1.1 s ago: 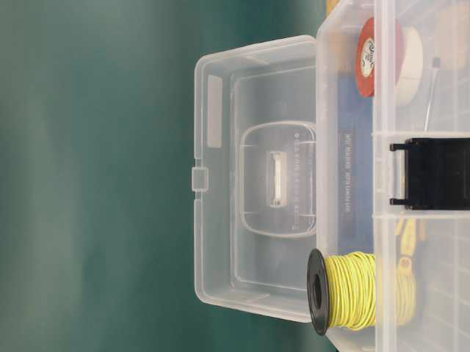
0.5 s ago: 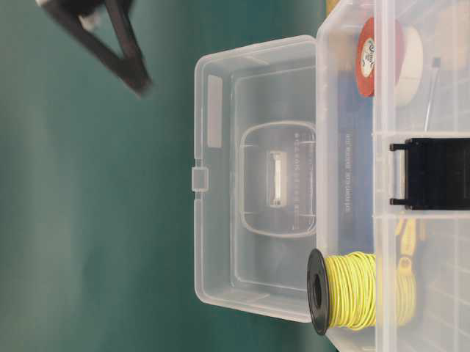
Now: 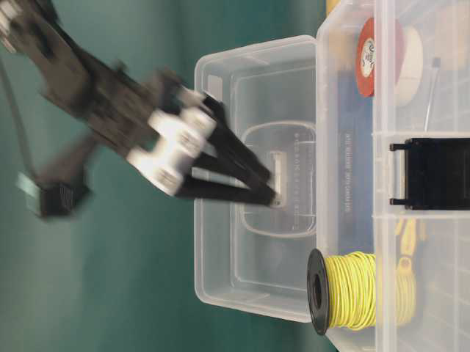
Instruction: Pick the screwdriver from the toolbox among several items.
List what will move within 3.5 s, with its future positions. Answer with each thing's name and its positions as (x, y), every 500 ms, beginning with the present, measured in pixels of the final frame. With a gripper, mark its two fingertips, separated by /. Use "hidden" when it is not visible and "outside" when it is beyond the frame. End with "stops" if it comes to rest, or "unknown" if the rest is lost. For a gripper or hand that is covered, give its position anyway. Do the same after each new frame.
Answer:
yellow and black screwdriver: (417, 173) (415, 174) (365, 171) (297, 164) hidden hidden hidden hidden
black robot gripper: (275, 199)/(269, 177) (391, 221)/(375, 200) (373, 211)/(361, 196) (303, 197)/(298, 185) outside outside (335, 218)/(336, 205) outside

